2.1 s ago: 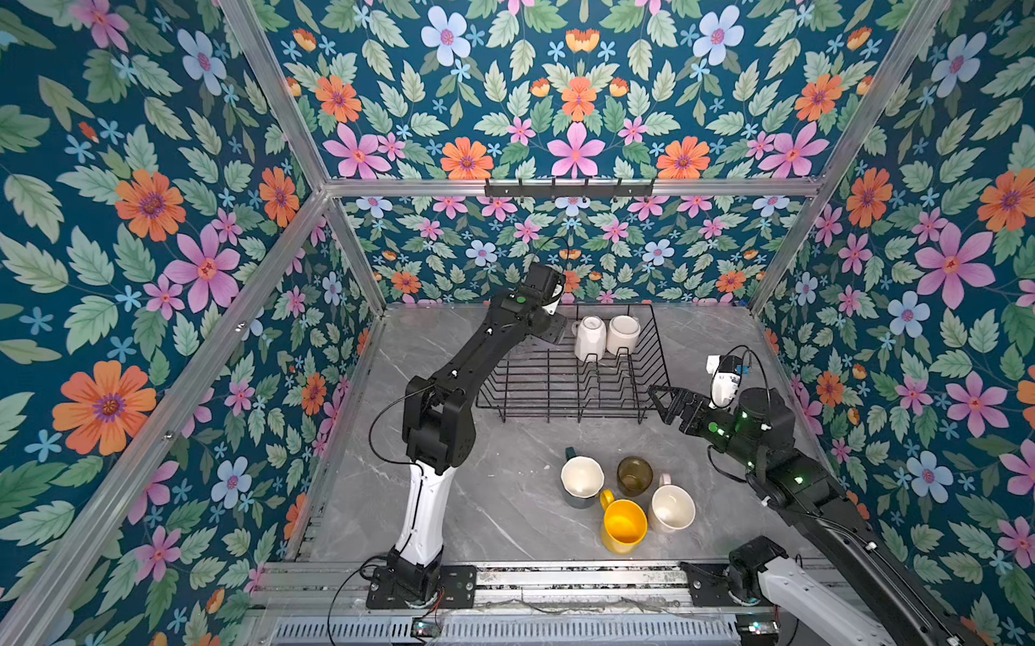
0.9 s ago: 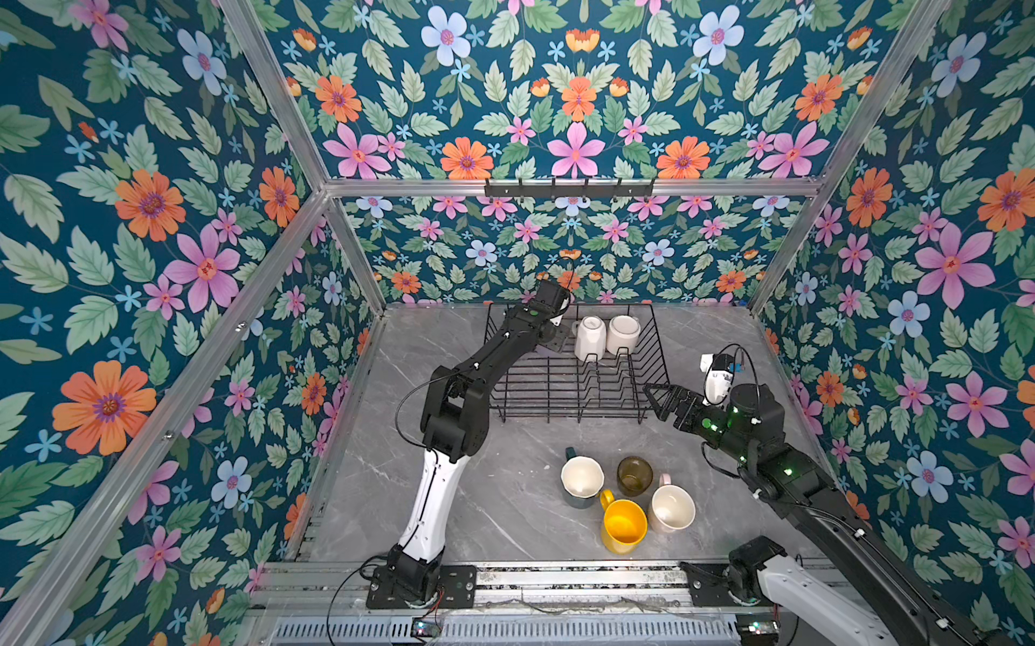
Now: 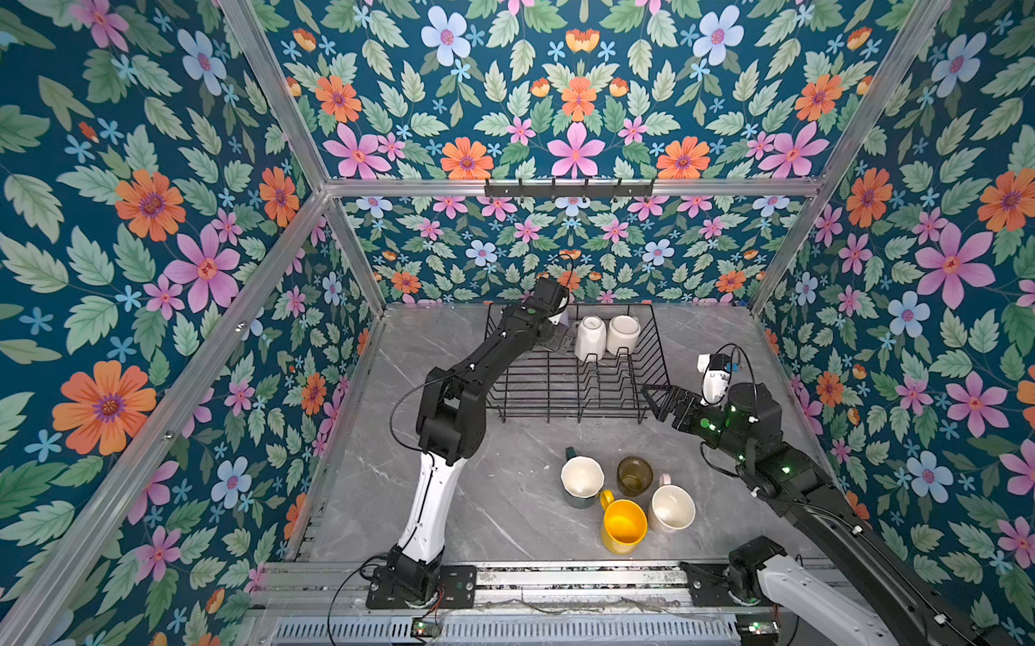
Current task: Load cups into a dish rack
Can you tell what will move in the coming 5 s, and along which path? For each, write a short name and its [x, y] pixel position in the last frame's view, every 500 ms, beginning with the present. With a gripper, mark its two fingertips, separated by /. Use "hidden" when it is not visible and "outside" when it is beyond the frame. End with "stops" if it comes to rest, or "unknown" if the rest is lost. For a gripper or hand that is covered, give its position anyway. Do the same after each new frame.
teal mug with white interior: [582, 480] [582, 480] [582, 480] [580, 478] [577, 476] [580, 461] [592, 425] [604, 390] [597, 373] [585, 361] [566, 362]
robot's left gripper: [533, 327]/[564, 341] [526, 312]/[561, 325] [486, 311]/[528, 317] [444, 330]/[487, 324] [433, 335]/[477, 326] [429, 335]/[472, 325] [451, 329]/[492, 326] [523, 316]/[544, 338] [543, 328]/[552, 358] [553, 336]/[558, 369] [559, 342]/[560, 376]
robot's right gripper: [642, 388]/[668, 397] [629, 395]/[656, 402] [594, 439]/[620, 434] [585, 470]/[606, 464] [587, 469]/[593, 467] [590, 467]/[593, 466] [608, 447]/[611, 447] [631, 398]/[632, 399] [618, 371]/[618, 372] [608, 362]/[608, 363] [589, 362]/[589, 362]

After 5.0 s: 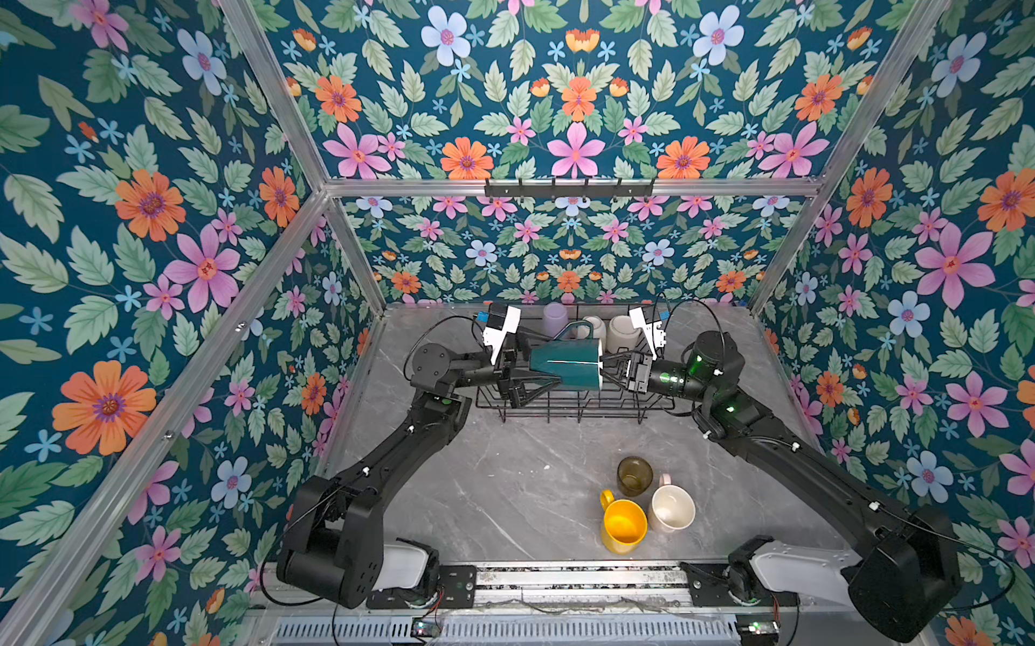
teal mug with white interior: [566, 362] [558, 361] [551, 360] [550, 359] [548, 357] [548, 357] [547, 355] [547, 354] [547, 354] [547, 355] [556, 360]
robot's right gripper: [589, 362]/[589, 362] [576, 364]/[576, 364] [572, 359]/[573, 358] [569, 355]/[569, 355] [567, 351]/[567, 351] [565, 350]/[566, 350] [561, 350]/[562, 349] [558, 348]/[558, 347] [557, 349]/[557, 349] [556, 350]/[556, 349] [552, 358]/[553, 357]

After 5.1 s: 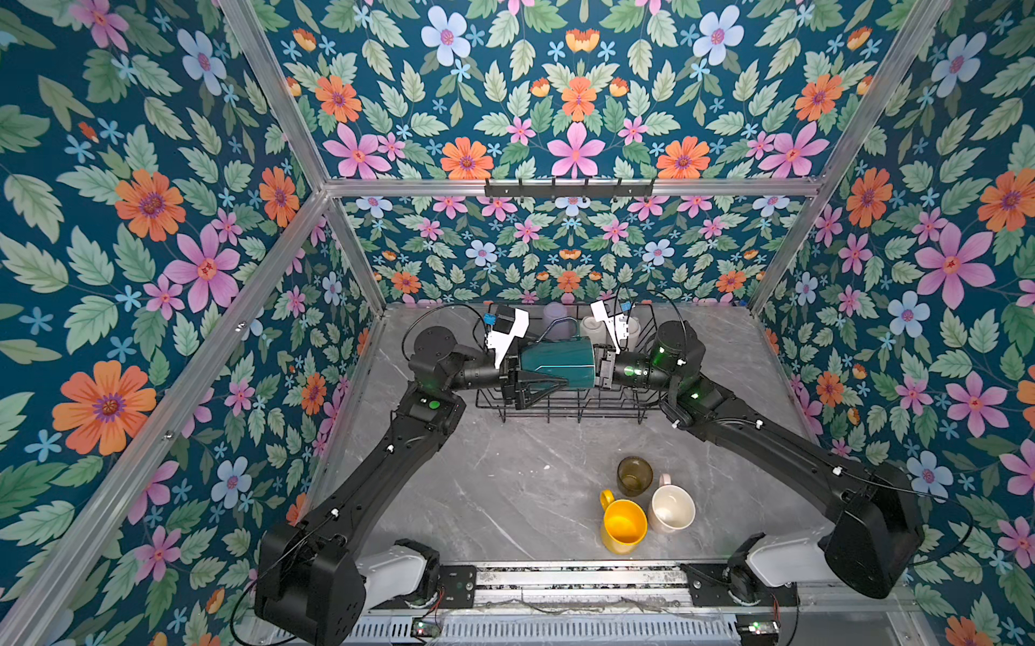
teal mug with white interior: [558, 362] [551, 357] [536, 326] [519, 322] [514, 333] [513, 348] [513, 360] [513, 369] stops
robot's left gripper: [563, 346]/[567, 378] [553, 340]/[559, 371] [529, 312]/[551, 332] [505, 318]/[534, 324] [500, 332]/[531, 335] [502, 346]/[533, 352] [499, 359]/[529, 365] [500, 368]/[529, 375] stops
robot's right gripper: [552, 359]/[554, 358] [562, 358]/[566, 357] [602, 359]/[617, 360] [630, 372]/[663, 375] [632, 379]/[668, 382] [633, 385]/[669, 387] [633, 388]/[669, 391] stops

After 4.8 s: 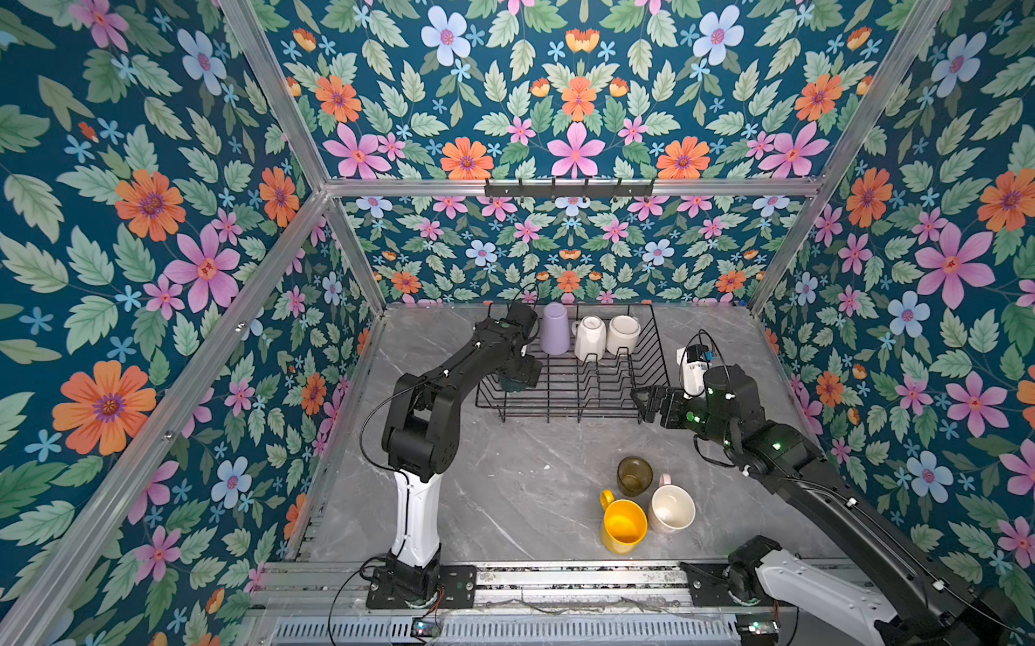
yellow mug: [623, 523] [623, 523] [623, 523] [623, 523] [623, 523] [623, 523] [623, 523] [616, 513] [610, 504] [593, 478] [571, 423]
robot's left gripper: [496, 372]/[530, 381] [497, 358]/[533, 367] [488, 341]/[527, 348] [526, 406]/[557, 412] [558, 476]/[588, 487] [584, 504]/[612, 517] [593, 515]/[620, 526] [596, 517]/[613, 524] [600, 520]/[601, 521] [573, 469]/[576, 470] [543, 403]/[546, 405]
robot's right gripper: [631, 392]/[667, 396] [631, 392]/[666, 396] [637, 393]/[674, 398] [643, 394]/[680, 403] [651, 404]/[687, 415] [649, 410]/[684, 418] [658, 420]/[694, 427] [663, 424]/[700, 431] [664, 426]/[701, 432] [661, 422]/[696, 429] [644, 410]/[665, 408]

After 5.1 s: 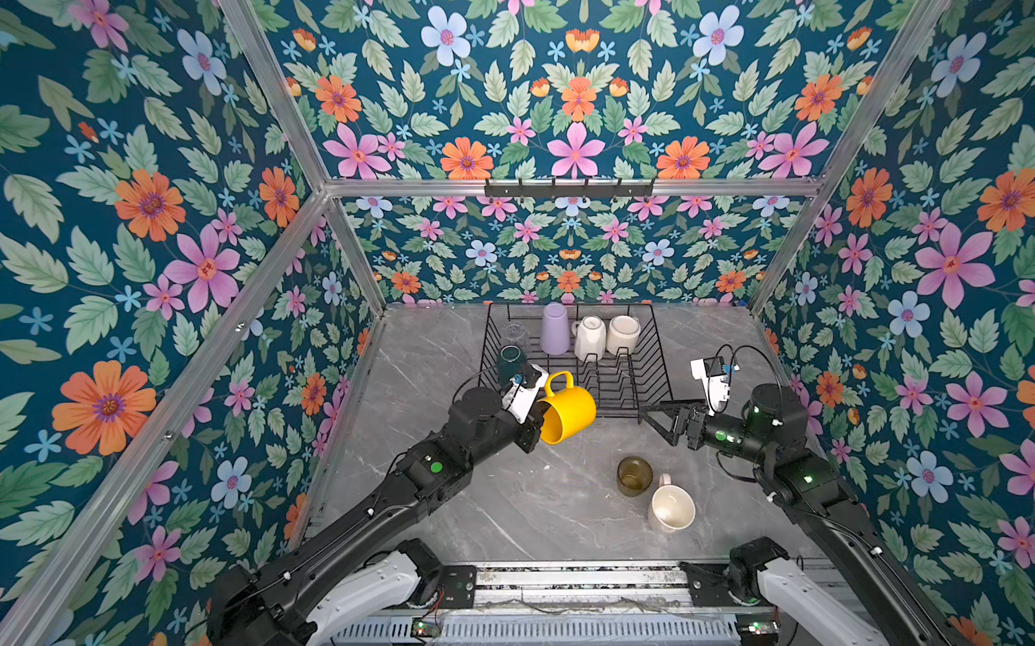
yellow mug: [566, 412] [569, 396] [572, 400] [574, 403] [574, 402] [573, 402] [571, 402] [571, 400] [573, 395] [579, 389] [595, 385]
robot's left gripper: [548, 398]/[551, 400] [562, 382]/[563, 384] [569, 388]/[569, 390] [571, 390]/[571, 392] [570, 389]/[571, 391] [570, 389]/[571, 391] [570, 388]/[570, 391] [570, 386]/[571, 388] [571, 380]/[572, 383] [565, 367]/[570, 381] [539, 349]/[560, 371]
robot's right gripper: [640, 409]/[658, 405] [628, 396]/[639, 389] [608, 404]/[614, 390] [593, 403]/[598, 389] [579, 409]/[583, 394] [571, 410]/[574, 395] [567, 409]/[569, 397] [567, 408]/[570, 395] [567, 401]/[573, 389] [569, 392]/[580, 385] [590, 390]/[605, 383]

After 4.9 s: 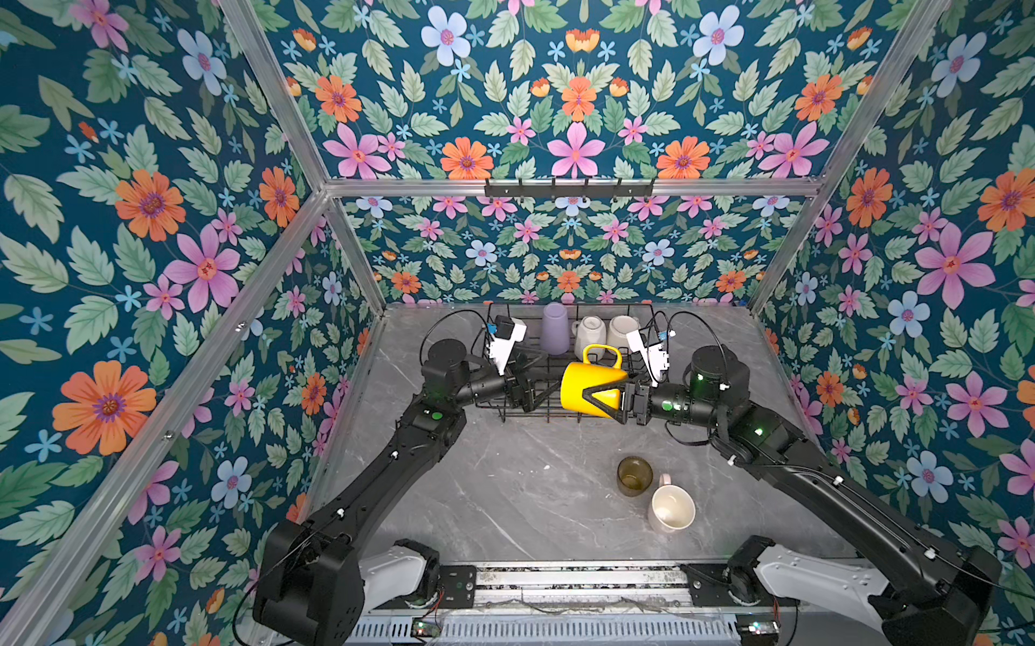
yellow mug: [593, 388] [603, 375] [587, 362] [571, 360] [561, 368] [559, 373] stops
robot's left gripper: [547, 354]/[564, 377] [471, 324]/[510, 329] [432, 325]/[480, 326] [414, 330]/[466, 332] stops
robot's right gripper: [585, 391]/[599, 384] [592, 378]/[617, 374] [574, 362]/[604, 357] [552, 367]/[582, 358] [548, 373]/[576, 362] [549, 381]/[576, 370] [547, 382]/[574, 371] [544, 381]/[571, 371] [542, 382]/[572, 371] [543, 367]/[574, 357] [574, 374]/[610, 366]

